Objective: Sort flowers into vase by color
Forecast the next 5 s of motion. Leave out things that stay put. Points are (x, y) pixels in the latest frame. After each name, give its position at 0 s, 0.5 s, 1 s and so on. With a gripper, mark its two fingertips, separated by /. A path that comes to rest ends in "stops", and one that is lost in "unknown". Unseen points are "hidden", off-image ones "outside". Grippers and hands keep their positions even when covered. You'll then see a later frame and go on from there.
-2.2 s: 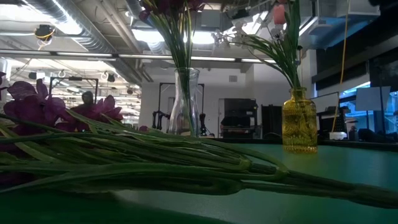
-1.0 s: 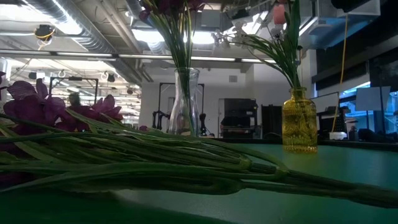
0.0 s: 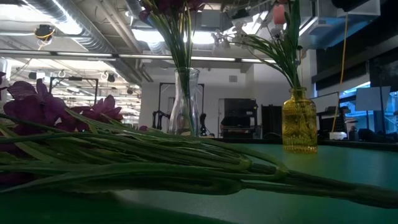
purple flower bunch: hidden hidden hidden (103, 22) (122, 13) (129, 9) (141, 14) (150, 20) (157, 26) (161, 29) (165, 32)
robot's left gripper: outside outside outside outside outside outside outside outside outside (160, 2)/(160, 2) (162, 6)/(162, 6)

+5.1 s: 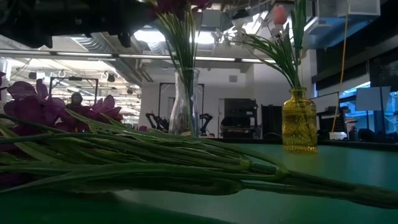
purple flower bunch: (168, 35) (173, 34) (176, 41) (179, 47) (183, 50) stops
robot's left gripper: (163, 11)/(163, 11) (181, 18)/(181, 18) (188, 51)/(188, 51) (187, 66)/(188, 65) (173, 57)/(174, 53) (137, 55)/(136, 47) (67, 70)/(52, 48) outside outside outside outside

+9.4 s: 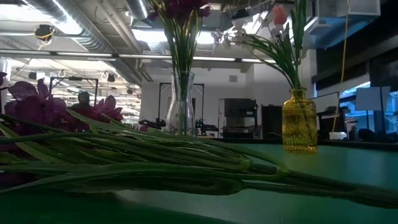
white flower bunch: hidden hidden hidden hidden hidden hidden (296, 23) (297, 31) (298, 35) (286, 40) (281, 47)
pink tulip: (298, 42) (300, 44) (302, 45) (304, 46) (307, 47) (310, 47) (309, 48) (308, 50) (305, 51) (298, 50) (297, 52)
robot's right gripper: outside outside outside outside outside outside (283, 2)/(283, 2) (287, 22)/(287, 22) (288, 28)/(289, 29) (283, 54)/(283, 54) (284, 67)/(285, 69)

